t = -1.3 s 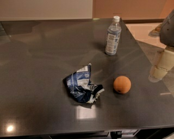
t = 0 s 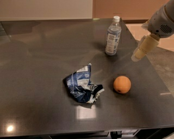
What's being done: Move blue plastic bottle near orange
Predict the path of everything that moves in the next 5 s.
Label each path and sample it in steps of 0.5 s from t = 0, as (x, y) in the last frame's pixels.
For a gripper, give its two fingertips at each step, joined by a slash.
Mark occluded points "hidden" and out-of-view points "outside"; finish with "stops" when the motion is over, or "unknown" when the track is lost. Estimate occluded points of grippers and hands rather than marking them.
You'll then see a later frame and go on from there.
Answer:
clear plastic bottle with blue label: (113, 37) (113, 37) (113, 37) (113, 37) (113, 37) (113, 37) (113, 36) (114, 37) (116, 40) (119, 45) (121, 51)
robot gripper: (135, 59)/(143, 26) (126, 52)/(137, 25) (119, 48)/(131, 24) (115, 45)/(128, 24) (113, 42)/(125, 24) (112, 39)/(118, 29) (111, 37)/(116, 30) (113, 39)/(117, 32) (115, 42)/(120, 34) (119, 47)/(123, 38) (122, 53)/(126, 44)

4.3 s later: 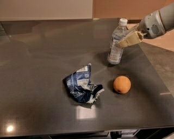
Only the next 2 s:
clear plastic bottle with blue label: (118, 43) (120, 49) (122, 52) (122, 54) (123, 56)
robot gripper: (117, 45)/(122, 37) (121, 51)/(125, 42) (122, 55)/(127, 45) (123, 57)/(127, 47) (123, 60)/(128, 49)

